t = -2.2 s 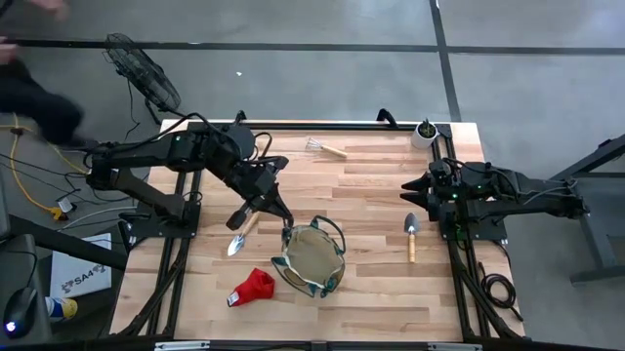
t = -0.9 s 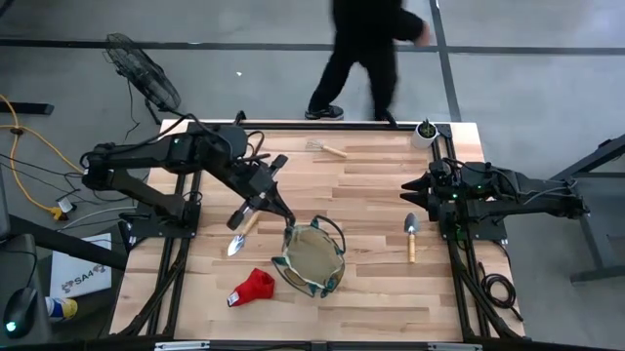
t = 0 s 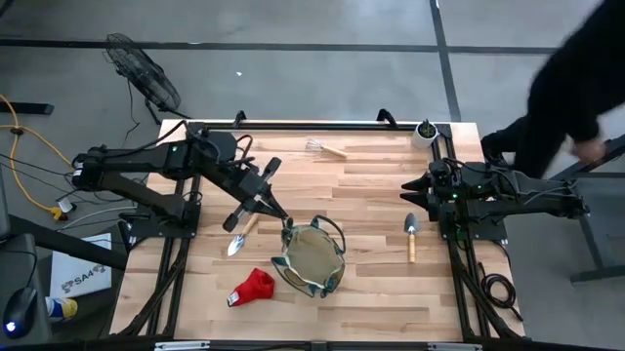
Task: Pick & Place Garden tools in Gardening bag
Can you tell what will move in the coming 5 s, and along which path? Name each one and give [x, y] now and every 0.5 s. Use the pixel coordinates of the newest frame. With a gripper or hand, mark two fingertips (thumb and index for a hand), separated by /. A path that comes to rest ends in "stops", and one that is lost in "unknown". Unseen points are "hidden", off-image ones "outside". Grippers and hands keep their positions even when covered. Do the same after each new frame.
robot's left gripper: [287, 216]/[287, 216] [284, 207]/[284, 207] [287, 202]/[287, 202] [292, 203]/[292, 203] [297, 208]/[297, 208] [296, 214]/[296, 214] [297, 213]/[296, 214] [297, 213]/[292, 221] [302, 205]/[292, 222] [304, 202]/[292, 222] [302, 181]/[296, 200]

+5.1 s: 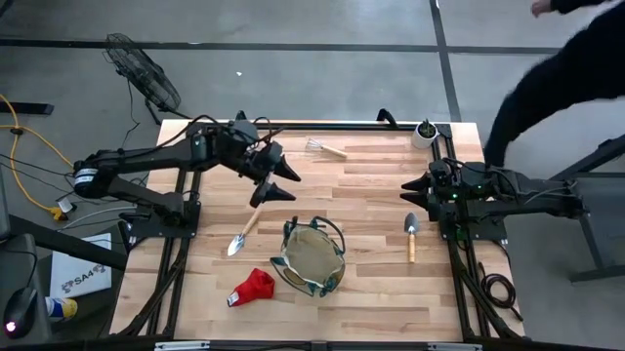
robot's left gripper: [300, 179]/[295, 197] [300, 182]/[295, 199] [285, 193]/[278, 207] [283, 209]/[274, 222] [284, 218]/[275, 231] [289, 219]/[280, 232] [292, 226]/[283, 239] [292, 228]/[287, 236] [288, 234]/[288, 234] [286, 230]/[285, 230] [282, 210]/[280, 218]

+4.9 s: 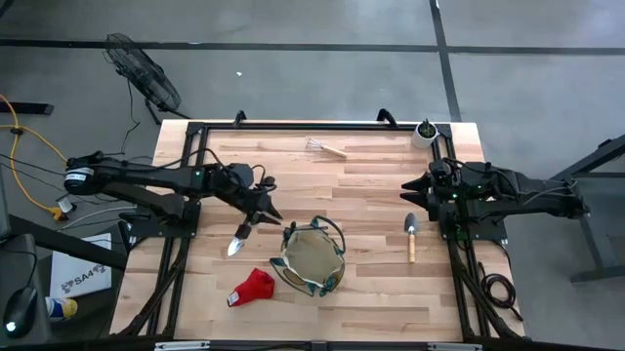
robot's left gripper: [282, 219]/[281, 223] [281, 189]/[279, 202] [284, 178]/[284, 191] [289, 162]/[291, 173] [306, 144]/[311, 154] [304, 136]/[308, 148] [296, 128]/[298, 143] [304, 127]/[303, 143] [311, 134]/[309, 150] [312, 135]/[310, 149] [309, 140]/[308, 149]

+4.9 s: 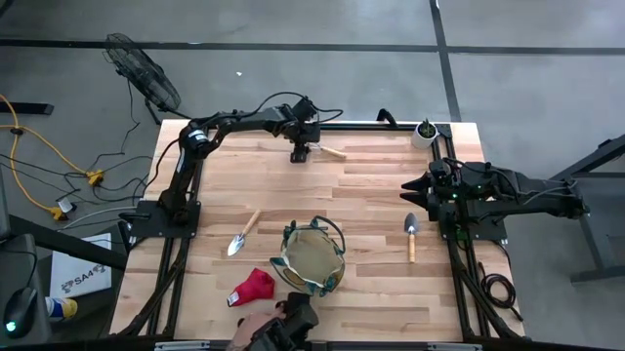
hand rake with wooden handle: [326, 148] [324, 145] [337, 141] stops
hand on the left: [278, 319]/[283, 308] [277, 317]/[283, 308] [264, 329]/[271, 320] [289, 330]/[294, 320] [291, 337]/[297, 328] outside outside outside outside outside outside
robot's left gripper: [310, 139]/[309, 150] [309, 136]/[309, 144] [316, 132]/[316, 132] [322, 138]/[321, 145] [326, 138]/[326, 148] [333, 140]/[337, 147] [337, 128]/[341, 135] [325, 127]/[327, 136] [322, 124]/[324, 132] [306, 116]/[309, 126] [281, 104]/[282, 116]
robot's right gripper: [399, 195]/[400, 187] [399, 195]/[400, 187] [409, 224]/[405, 214] [405, 215]/[402, 206] [405, 215]/[402, 206] [405, 215]/[402, 206] [401, 205]/[400, 192] [396, 188]/[397, 181] [371, 171]/[373, 163] [340, 133]/[346, 128] [325, 113]/[332, 108]

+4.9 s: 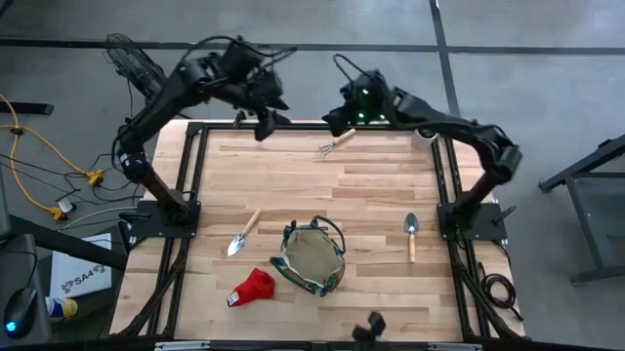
hand rake with wooden handle: [337, 142] [337, 142] [337, 142] [337, 142] [338, 143] [342, 145] [342, 148] [329, 130] [318, 117] hidden hidden
hand on the right: outside outside [374, 304]/[370, 291] [372, 306]/[369, 295] [376, 310]/[374, 301] [383, 320]/[382, 310] outside outside outside outside outside
robot's left gripper: [286, 108]/[288, 120] [264, 97]/[267, 108] [261, 97]/[263, 108] [261, 97]/[263, 108] [261, 97]/[263, 107] [260, 99]/[262, 109] [267, 102]/[265, 114] [295, 117]/[291, 130] [312, 114]/[307, 127] [320, 110]/[315, 123] [325, 108]/[320, 120]
robot's right gripper: [324, 117]/[330, 112] [336, 118]/[340, 111] [343, 133]/[341, 123] [342, 142]/[340, 133] [345, 149]/[343, 141] [350, 151]/[350, 149] [343, 153]/[345, 152] [326, 130]/[327, 130] [314, 115]/[315, 116] [312, 107]/[313, 109] [313, 105]/[314, 107]

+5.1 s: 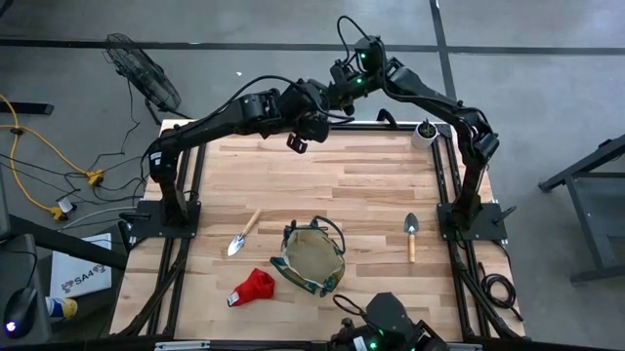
hand rake with wooden handle: hidden hidden hidden hidden hidden [306, 129] [283, 145] [262, 192] [256, 248] [262, 271] [271, 277]
robot's left gripper: [326, 107]/[322, 120] [329, 111]/[325, 120] [330, 112]/[328, 117] [330, 113]/[328, 118] [330, 120]/[329, 125] [315, 120]/[316, 124] [293, 142]/[294, 147] [275, 190]/[274, 195] [265, 243]/[263, 247] [271, 275]/[269, 280] [291, 278]/[290, 284]
robot's right gripper: [313, 105]/[314, 107] [314, 106]/[315, 107] [315, 102]/[315, 104] [313, 99]/[314, 102] [327, 79]/[328, 86] [341, 95]/[344, 92] [356, 104]/[360, 93] [361, 135]/[366, 123] [352, 174]/[360, 162] [354, 196]/[361, 182] [358, 210]/[364, 194]

